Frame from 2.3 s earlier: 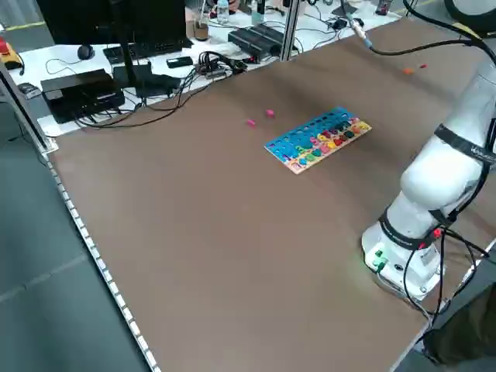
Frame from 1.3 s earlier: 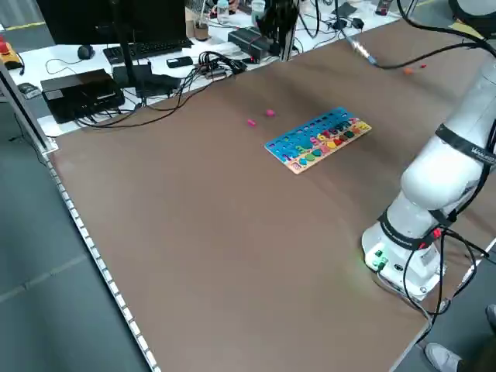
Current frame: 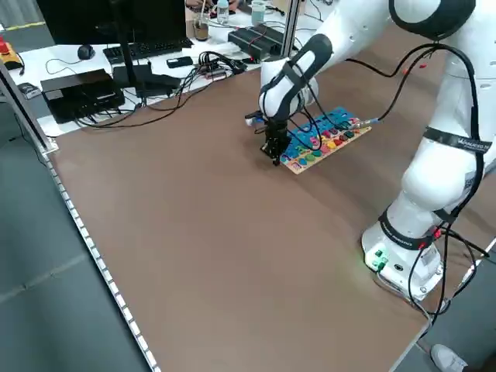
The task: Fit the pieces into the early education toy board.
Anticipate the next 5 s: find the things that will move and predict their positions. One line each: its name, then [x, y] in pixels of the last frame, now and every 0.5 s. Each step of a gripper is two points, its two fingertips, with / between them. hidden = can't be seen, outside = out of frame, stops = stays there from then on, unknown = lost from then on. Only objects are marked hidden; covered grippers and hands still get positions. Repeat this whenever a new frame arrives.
blue wooden number puzzle board: [319, 139] [329, 132] [339, 126] [349, 119] [360, 111] [368, 107] [375, 102] [379, 100] stops
left gripper: [275, 165]/[278, 164] [289, 157]/[292, 156] [303, 150]/[306, 148] [316, 141]/[319, 139] [329, 130]/[332, 129] [338, 126]/[341, 124] [346, 121]/[349, 120] [339, 114]/[342, 112] [309, 102]/[313, 101] [285, 99]/[291, 97] [271, 107]/[279, 104]

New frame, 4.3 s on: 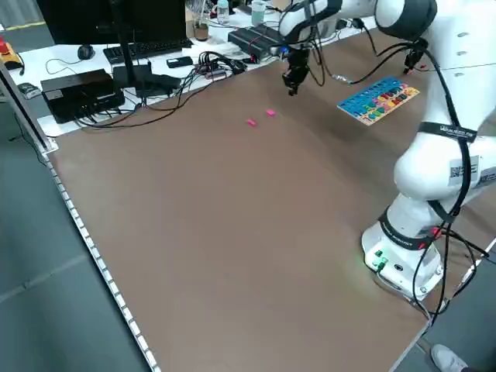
wide pink puzzle piece: [270, 112] [270, 112] [270, 112] [270, 112] [270, 112] [270, 112] [271, 112] [271, 112] [273, 111] [274, 109] [292, 107]
orange puzzle piece: [408, 71] hidden hidden hidden hidden [396, 84] [394, 89] [394, 90] [395, 89] stops
left gripper: [291, 95]/[295, 94] [277, 104]/[284, 101] [266, 111]/[274, 107] [266, 112]/[275, 109] [267, 114]/[275, 110] [267, 115]/[275, 111] [267, 115]/[275, 111] [268, 115]/[274, 111] [270, 113]/[275, 110] [271, 110]/[277, 107] [289, 108]/[295, 106]
right gripper: [405, 72]/[410, 71] [405, 74]/[410, 74] [405, 76]/[410, 77] [401, 78]/[406, 79] [398, 80]/[402, 81] [394, 83]/[399, 84] [391, 88]/[396, 89] [391, 88]/[396, 90] [393, 88]/[397, 89] stops

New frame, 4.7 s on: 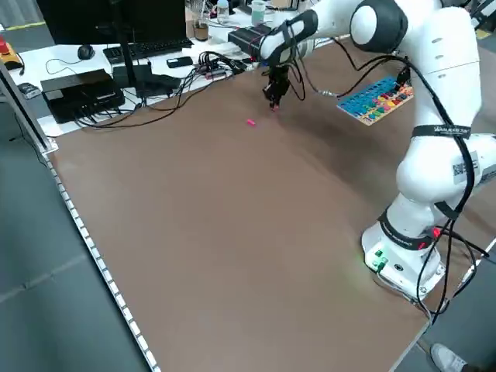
wide pink puzzle piece: [275, 108] [304, 107] [332, 106] [360, 105] [363, 109] [367, 113] [370, 117] stops
left gripper: [272, 109]/[277, 106] [301, 107]/[306, 105] [329, 106]/[335, 104] [358, 105]/[363, 103] [361, 110]/[367, 107] [365, 114]/[370, 111] [368, 119]/[374, 115] stops
right gripper: [395, 88]/[400, 88] [396, 88]/[401, 89] [397, 88]/[402, 89] [398, 88]/[403, 89] [398, 89]/[402, 90] [397, 90]/[401, 91] [396, 91]/[401, 92] [407, 79]/[412, 81] [417, 67]/[424, 70] stops

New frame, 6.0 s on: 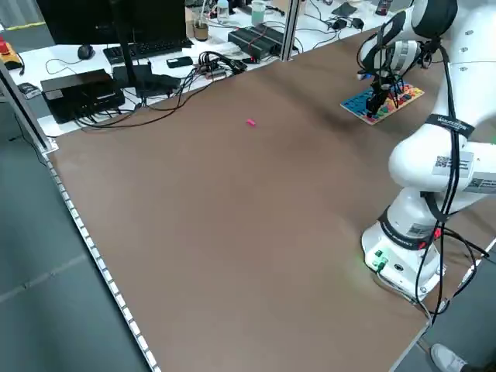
left gripper: [368, 117]/[375, 113] [341, 113]/[348, 109] [314, 108]/[321, 104] [289, 106]/[296, 102] [273, 112]/[281, 108] [257, 118]/[266, 113] [250, 121]/[259, 117] [249, 124]/[257, 120] [248, 125]/[256, 122] stops
right gripper: [421, 66]/[425, 67] [420, 66]/[425, 67] [420, 66]/[424, 67] [419, 66]/[423, 67] [419, 66]/[423, 67] [419, 66]/[423, 67] [417, 66]/[421, 67] [414, 67]/[417, 68] [410, 69]/[414, 70] [405, 72]/[409, 72] [401, 74]/[405, 75]

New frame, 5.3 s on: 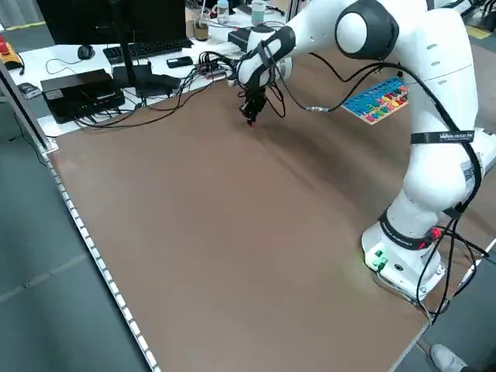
narrow pink puzzle piece: [251, 124] [270, 111] [291, 100] [321, 95] [339, 97] [354, 99] [365, 103] [363, 108] [362, 109] stops
left gripper: [250, 125]/[253, 122] [268, 112]/[272, 110] [289, 101]/[293, 99] [319, 97]/[323, 95] [337, 98]/[341, 96] [352, 101]/[356, 99] [364, 104]/[368, 102] [361, 109]/[365, 107] [360, 111]/[364, 109] stops

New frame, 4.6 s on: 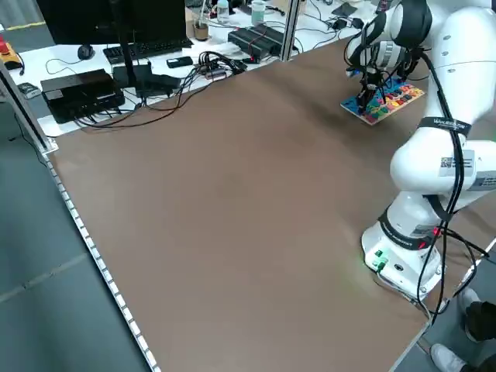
left gripper: [360, 113]/[363, 111] [360, 113]/[363, 111] [360, 113]/[363, 111] [360, 113]/[363, 111] [358, 112]/[364, 109] [357, 111]/[364, 107] [334, 78]/[346, 73] [311, 45]/[327, 39] outside outside outside
right gripper: [398, 81]/[402, 82] [398, 81]/[402, 82] [398, 81]/[403, 82] [398, 81]/[403, 82] [398, 74]/[404, 76] [399, 67]/[405, 69] outside outside outside outside outside

